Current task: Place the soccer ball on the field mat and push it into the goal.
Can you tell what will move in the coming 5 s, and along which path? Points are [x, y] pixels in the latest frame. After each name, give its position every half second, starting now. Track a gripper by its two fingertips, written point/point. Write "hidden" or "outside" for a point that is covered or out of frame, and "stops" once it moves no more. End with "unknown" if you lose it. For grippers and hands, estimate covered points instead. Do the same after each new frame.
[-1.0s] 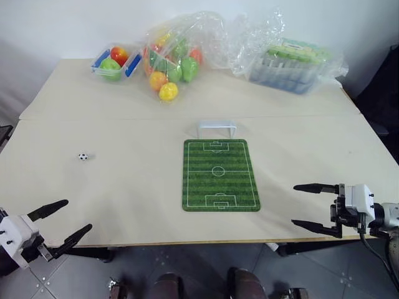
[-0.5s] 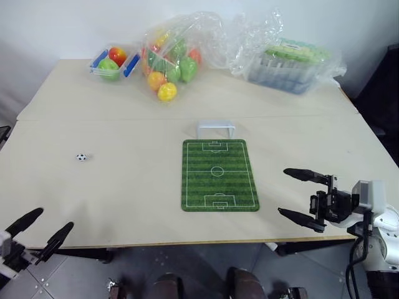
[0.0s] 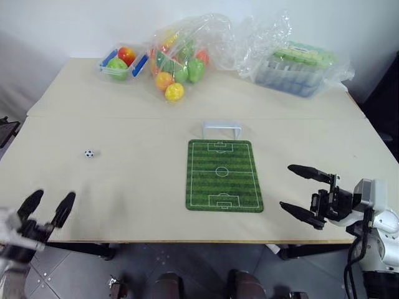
small black-and-white soccer ball: [89, 154] [83, 156] [84, 156] [138, 172] [193, 188] [225, 197] [225, 197] [221, 196] [221, 196] [220, 191] [217, 170]
left gripper: [42, 191]/[74, 192] [68, 146]/[97, 147] [82, 153]/[94, 154] [139, 169]/[147, 173] [196, 184]/[200, 192] [230, 193]/[233, 205] [231, 187]/[234, 213] [212, 187]/[216, 212] [215, 219]/[216, 225] [231, 198]/[232, 201] [208, 183]/[209, 186]
right gripper: [287, 167]/[279, 202] [290, 164]/[279, 197] [293, 168]/[281, 199] [302, 179]/[292, 212] [311, 190]/[303, 225] [316, 198]/[309, 234] [314, 199]/[308, 234] [315, 195]/[308, 229] [319, 193]/[313, 227] [324, 198]/[316, 231] [327, 184]/[312, 211]

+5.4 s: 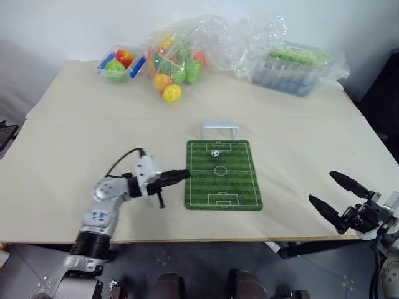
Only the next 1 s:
small black-and-white soccer ball: [215, 153] [219, 137] [220, 130]
left gripper: [189, 171]/[190, 174] [139, 170]/[142, 174] [120, 174]/[123, 177]

